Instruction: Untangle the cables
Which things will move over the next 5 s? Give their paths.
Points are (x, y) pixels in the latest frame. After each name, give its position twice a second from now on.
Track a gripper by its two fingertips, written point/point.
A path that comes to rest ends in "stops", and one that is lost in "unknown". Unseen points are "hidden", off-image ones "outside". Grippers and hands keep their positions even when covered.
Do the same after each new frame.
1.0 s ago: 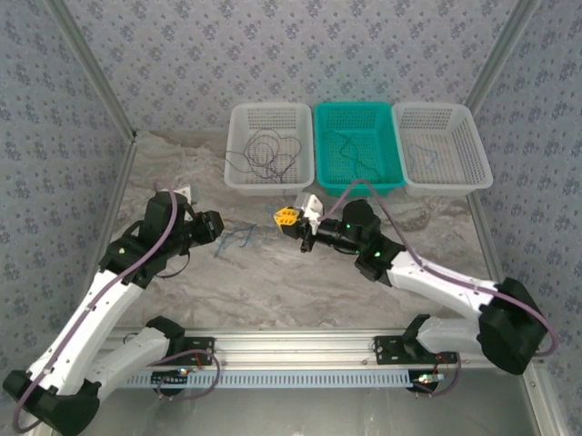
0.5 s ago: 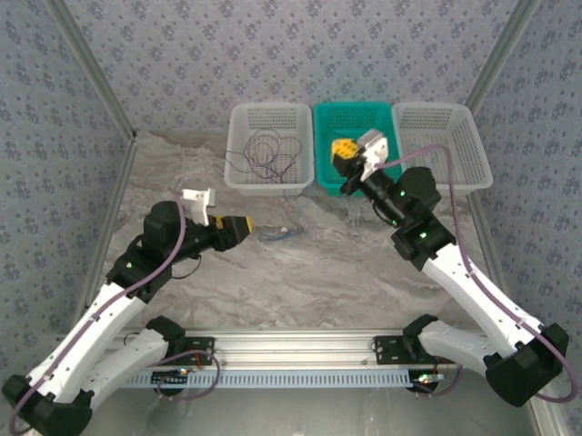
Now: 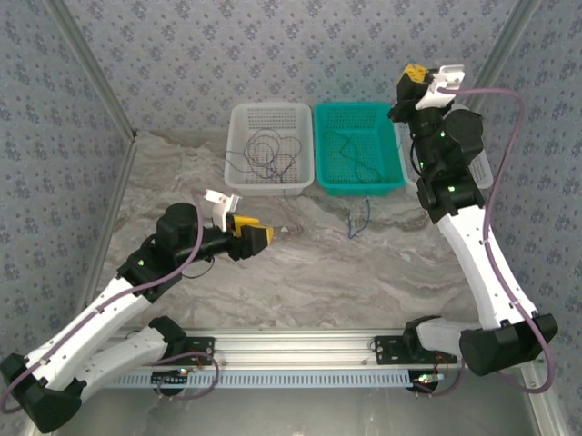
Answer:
thin blue cable: (393, 142) (406, 117) hidden (425, 161) stops
thin blue cable: (359, 221) (359, 221) (359, 221) (359, 221) (359, 221) (359, 221) hidden hidden hidden hidden (429, 164)
robot's left gripper: (259, 223)/(272, 230) (258, 224)/(272, 232) (254, 224)/(269, 232) (251, 225)/(266, 233) (257, 225)/(273, 233) (268, 222)/(283, 229) (272, 223)/(288, 231) (271, 223)/(287, 230) (274, 224)/(290, 232) (280, 221)/(301, 233) (254, 214)/(282, 223)
robot's right gripper: (409, 68)/(410, 68) (432, 49)/(432, 49) (460, 56)/(460, 56) (435, 126)/(437, 128) (418, 125)/(443, 147) (368, 198)/(392, 211) (347, 226)/(360, 228) (348, 229)/(348, 229) (344, 220)/(344, 220) (421, 159)/(421, 159) (422, 140)/(442, 155)

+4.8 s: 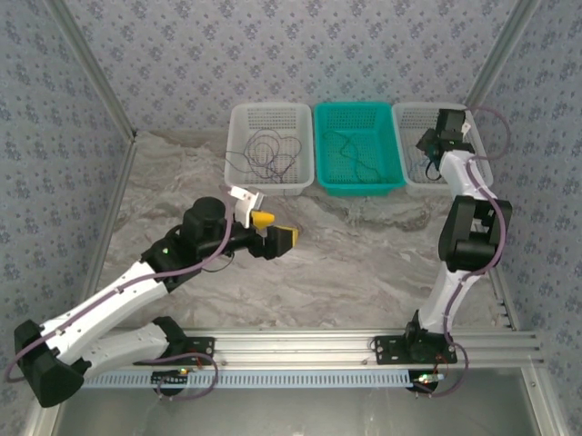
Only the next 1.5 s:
robot's left gripper: (274, 219)/(296, 232) (202, 219)/(237, 218) (160, 229)/(196, 225) (163, 221)/(195, 218)
robot's right gripper: (428, 141)/(442, 151) (395, 170)/(420, 182) (391, 222)/(423, 226) (396, 210)/(427, 214)

